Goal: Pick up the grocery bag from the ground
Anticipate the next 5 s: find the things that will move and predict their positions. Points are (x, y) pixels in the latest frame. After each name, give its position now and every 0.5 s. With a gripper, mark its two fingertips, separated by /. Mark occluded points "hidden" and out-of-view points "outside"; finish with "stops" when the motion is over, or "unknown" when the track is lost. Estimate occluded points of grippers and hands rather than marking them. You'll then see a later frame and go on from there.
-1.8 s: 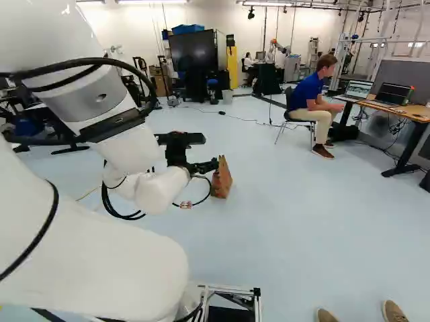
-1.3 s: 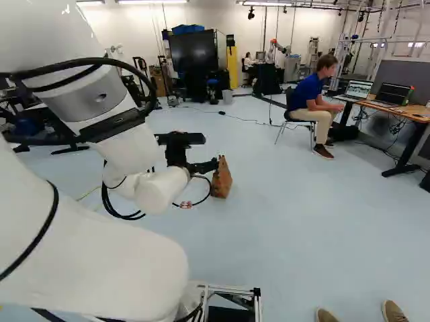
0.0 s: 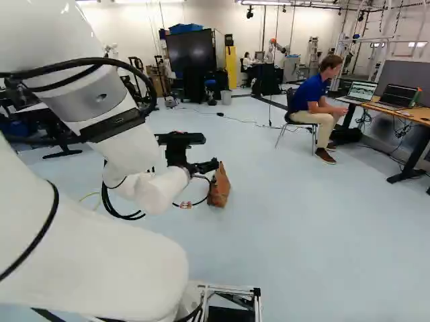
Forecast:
brown paper grocery bag: (218, 186) (216, 195) (213, 205) (210, 215) (208, 221) stops
black two-finger gripper: (169, 163)/(217, 162) (169, 163)/(217, 162) (169, 163)/(217, 162) (170, 162)/(218, 161) (173, 161)/(219, 161) (176, 165)/(218, 166) (177, 166)/(215, 167) (178, 161)/(212, 162) (180, 163)/(211, 163) (182, 170)/(211, 171) (184, 177)/(212, 178)

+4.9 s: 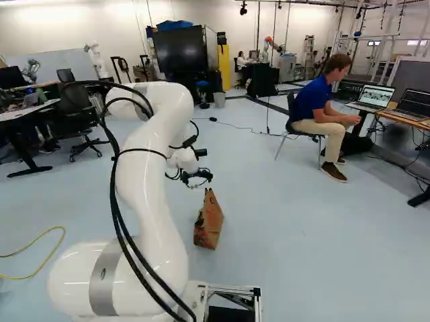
brown paper grocery bag: (208, 221) (208, 221) (208, 221) (208, 221) (208, 221) (207, 221) (206, 219) (204, 213) (203, 207) (201, 200) (200, 193)
black two-finger gripper: (184, 176)/(212, 176) (186, 183)/(212, 184) (188, 190)/(213, 192) (189, 198)/(214, 199) (191, 204)/(214, 205) (196, 206)/(208, 207) (199, 204)/(203, 204) (198, 197)/(203, 197) (197, 190)/(202, 190) (196, 182)/(201, 183) (194, 174)/(199, 175)

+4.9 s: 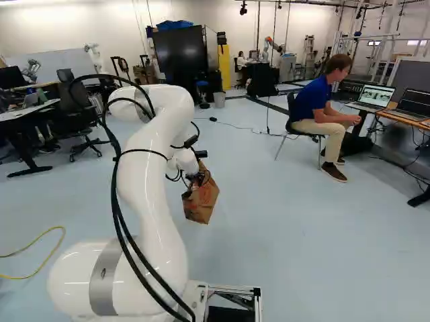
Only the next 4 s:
brown paper grocery bag: (200, 195) (199, 186) (198, 178) (198, 175) (198, 172) (199, 168) stops
black two-finger gripper: (195, 176)/(200, 176) (193, 167)/(198, 167) (192, 160)/(197, 160) (192, 157)/(196, 157) (191, 154)/(196, 155) (192, 153)/(196, 153) (192, 153)/(197, 154) (193, 155)/(198, 156) (193, 157)/(198, 158)

